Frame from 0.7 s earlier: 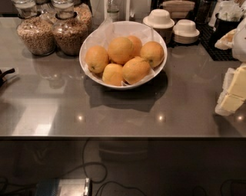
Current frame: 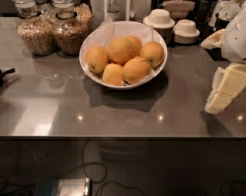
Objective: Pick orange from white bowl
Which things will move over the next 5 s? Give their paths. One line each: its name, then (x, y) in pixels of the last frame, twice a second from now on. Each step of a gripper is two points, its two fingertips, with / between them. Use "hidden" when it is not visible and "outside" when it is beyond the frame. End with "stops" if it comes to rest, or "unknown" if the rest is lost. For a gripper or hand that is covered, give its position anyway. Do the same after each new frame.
robot gripper: (211, 110)/(203, 45) (185, 97)/(176, 31) (158, 84)/(150, 17) (134, 71)/(128, 7) (123, 63)/(122, 11) (118, 60)/(122, 18) (116, 62)/(121, 21) (111, 65)/(116, 29) (107, 67)/(115, 33) (106, 68)/(115, 34) (108, 67)/(117, 36)

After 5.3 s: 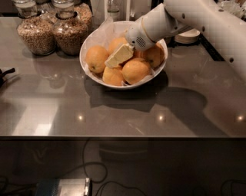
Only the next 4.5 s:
orange: (121, 50) (121, 50) (123, 49) (129, 45) (131, 43) (136, 36) (148, 17) (162, 11) (162, 30) (144, 57)
robot gripper: (108, 65)/(118, 38) (111, 61)/(119, 40) (112, 61)/(120, 39) (119, 57)/(125, 34) (122, 56)/(128, 32) (126, 49)/(132, 22) (136, 33)/(140, 0) (155, 34)/(153, 0) (159, 59)/(153, 0) (142, 79)/(136, 30)

